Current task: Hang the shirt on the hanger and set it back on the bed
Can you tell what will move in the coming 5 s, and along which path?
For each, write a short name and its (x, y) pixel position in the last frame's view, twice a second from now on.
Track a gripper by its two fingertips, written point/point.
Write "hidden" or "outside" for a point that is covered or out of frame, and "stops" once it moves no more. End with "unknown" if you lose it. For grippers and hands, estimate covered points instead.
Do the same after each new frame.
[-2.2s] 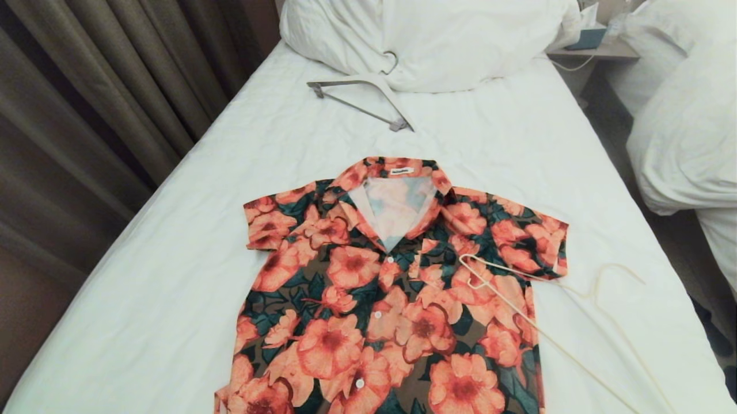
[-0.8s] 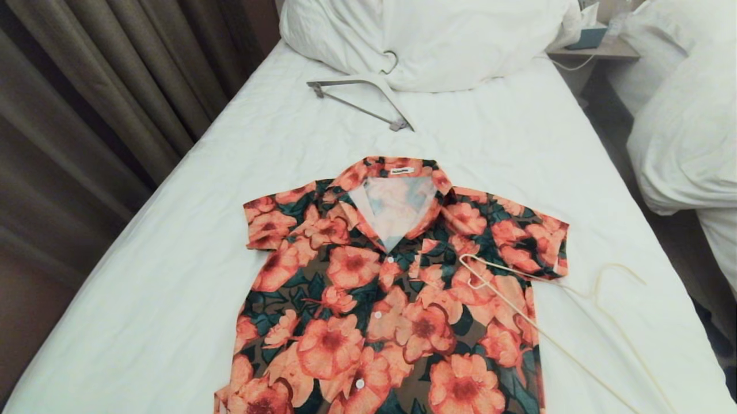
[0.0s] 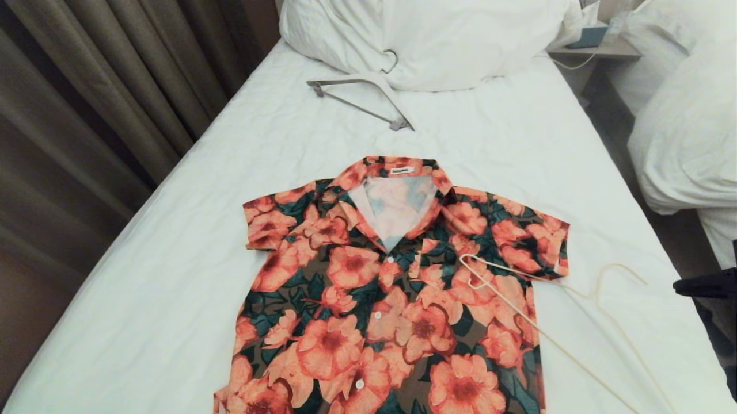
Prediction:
cream wire hanger: (580, 337) (580, 337) (580, 337) (580, 337) (577, 336) (578, 331) (596, 320) (614, 309) (621, 293) (613, 271) (604, 248)
robot's right gripper: (668, 284)/(669, 285) (678, 327)/(678, 328) (663, 318)/(667, 338) (632, 313)/(627, 336) (595, 315)/(585, 330) (574, 322)/(565, 329) (570, 323)/(570, 323) (598, 309)/(597, 309) (652, 300)/(651, 300) (664, 297)/(663, 295) (639, 267)/(637, 264)

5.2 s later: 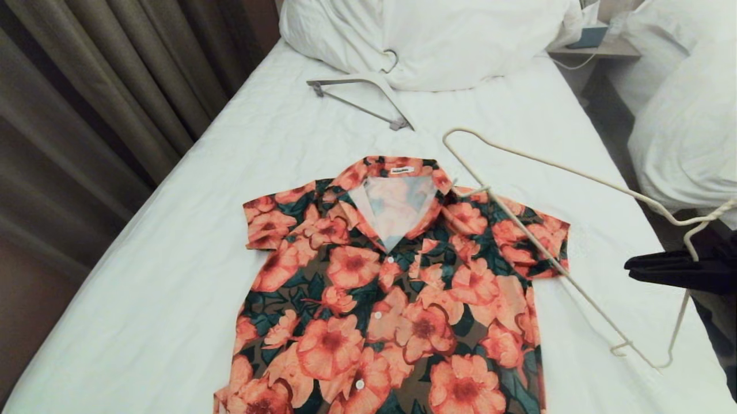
cream wire hanger: (601, 239) (594, 212) (588, 188) (597, 187) (605, 186) (608, 185) (600, 191) (600, 195) (599, 197) (596, 202) (588, 218)
robot's left gripper: outside outside (134, 349)/(135, 350) (302, 229)/(303, 229) (346, 206)/(351, 206) (334, 206)/(356, 203) (339, 204)/(367, 199) (348, 204)/(378, 198) (359, 197)/(374, 196) (359, 195)/(360, 195) (341, 170)/(342, 169)
robot's right gripper: (622, 267)/(620, 264) (611, 259)/(608, 255) (603, 217)/(601, 214) (606, 208)/(605, 205) (615, 201)/(614, 198) (614, 200)/(613, 198) (606, 206)/(605, 204) (604, 207)/(603, 205) (604, 208)/(603, 206) (604, 216)/(603, 214) (597, 235)/(595, 233)

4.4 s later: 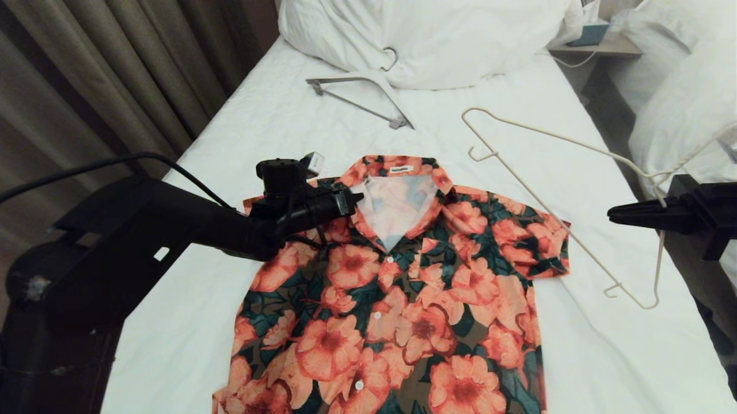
orange floral shirt: (395, 296) (393, 294) (388, 293) (382, 293) (386, 298) (392, 306) (396, 312) (399, 314) stops
cream wire hanger: (598, 199) (590, 215) (569, 232) (530, 247) (504, 256) (500, 253) (507, 248) (515, 248) (524, 244) (535, 241) (545, 240)
robot's left gripper: (362, 196)/(363, 196) (343, 176)/(344, 176) (339, 138)/(339, 138) (349, 116)/(350, 116) (397, 137)/(399, 137) (491, 194)/(492, 194) (559, 212)/(561, 212) (612, 254)/(615, 254) (600, 274)/(602, 275) (570, 243)/(607, 254) (514, 223)/(608, 255)
robot's right gripper: (603, 212)/(602, 210) (598, 232)/(596, 230) (581, 245)/(580, 243) (535, 266)/(533, 264) (502, 268)/(501, 267) (508, 262)/(507, 259) (505, 258)/(504, 256) (502, 253)/(501, 250) (509, 249)/(507, 247) (519, 249)/(517, 247) (539, 251)/(537, 248)

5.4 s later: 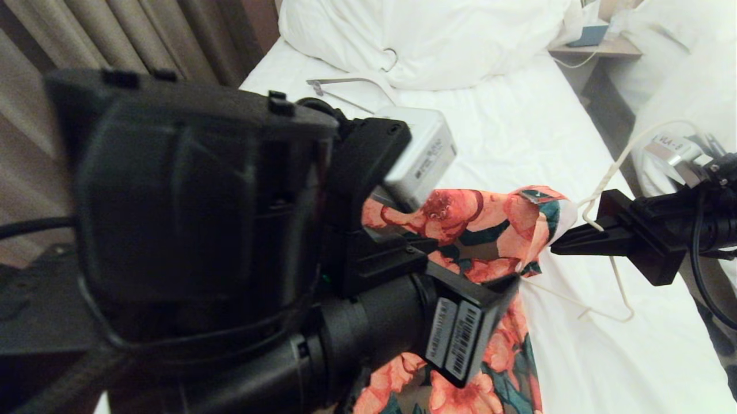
orange floral shirt: (401, 310) (400, 310) (400, 311) (400, 313) (400, 314) (402, 315) (402, 316) (402, 315) (401, 311) (399, 302) (400, 287)
cream wire hanger: (539, 235) (533, 238) (531, 243) (533, 247) (534, 247) (538, 245) (540, 242) (546, 245) (546, 236) (531, 204) (467, 153)
robot's left gripper: (435, 242)/(512, 280) (402, 214)/(403, 215) (461, 201)/(492, 224) (477, 185)/(529, 239) (484, 185)/(540, 246) (491, 204)/(529, 247) (505, 225)/(509, 231) (499, 217)/(504, 222) (496, 204)/(501, 210) (479, 180)/(483, 183) (452, 135)/(456, 137)
robot's right gripper: (544, 245)/(543, 242) (545, 245)/(543, 243) (535, 254)/(533, 251) (535, 262)/(534, 260) (535, 261)/(533, 258) (535, 260)/(533, 257) (536, 253)/(534, 250) (545, 247)/(543, 243) (580, 275)/(549, 231) (685, 246)/(640, 211) outside/(687, 231)

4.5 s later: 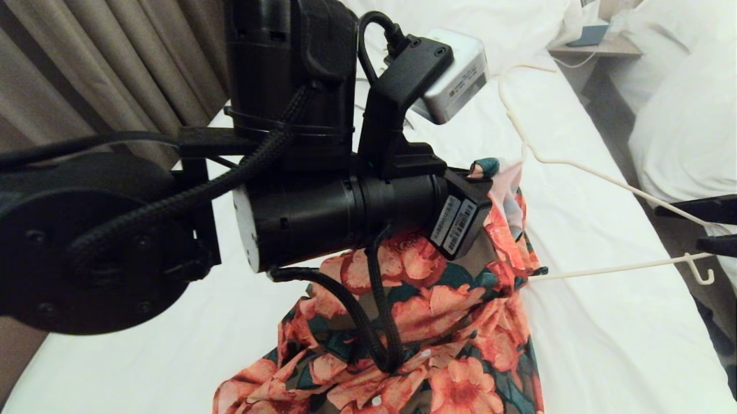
orange floral shirt: (398, 301) (401, 286) (401, 284) (401, 283) (399, 289) (398, 294) stops
cream wire hanger: (530, 201) (463, 150) (453, 139) (447, 133) (440, 146) (432, 158) (423, 158) (412, 151) (412, 151) (414, 154) (416, 156)
robot's left gripper: (478, 177)/(482, 180) (450, 132)/(453, 133) (433, 119)/(437, 121) (444, 128)/(448, 129) (442, 146)/(446, 147) (428, 171)/(432, 171) (421, 162)/(425, 163) (410, 150)/(413, 150) (409, 151)/(413, 151) (410, 151)/(414, 152) (415, 154)/(419, 154)
robot's right gripper: (692, 242)/(646, 211) (736, 250)/(687, 232) (710, 228)/(676, 223) (627, 196)/(627, 196) (582, 243)/(582, 243) (514, 250)/(531, 243) (470, 253)/(495, 236) (431, 246)/(462, 226) (413, 246)/(444, 225) (428, 235)/(429, 235) (462, 216)/(463, 216)

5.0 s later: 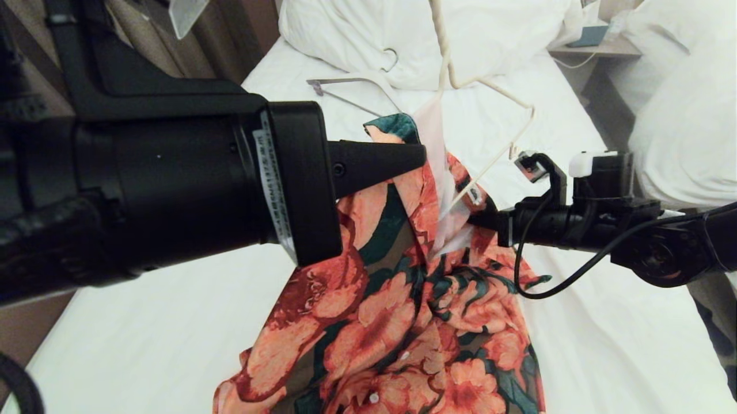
orange floral shirt: (393, 291) (393, 289) (394, 286) (403, 299) (411, 315) (415, 324) (415, 320) (415, 313) (415, 317) (415, 320) (417, 325)
cream wire hanger: (416, 156) (424, 154) (433, 146) (463, 181) (495, 229) (512, 260) (504, 249) (487, 226) (494, 241) (501, 257) (514, 276)
robot's left gripper: (415, 154)/(419, 154) (428, 163)/(432, 164) (440, 138)/(444, 138) (469, 161)/(475, 160) (521, 241)/(526, 242) (533, 266)/(538, 267) (523, 257)/(528, 258) (491, 234)/(495, 234) (497, 246)/(502, 247) (511, 274)/(516, 275) (521, 296)/(526, 297)
robot's right gripper: (462, 216)/(463, 216) (479, 206)/(480, 206) (467, 208)/(468, 208) (471, 196)/(472, 196) (489, 190)/(490, 190) (500, 184)/(501, 184) (515, 183)/(515, 183) (525, 182)/(526, 181) (529, 177)/(530, 177) (532, 174)/(533, 174) (535, 173)/(536, 173)

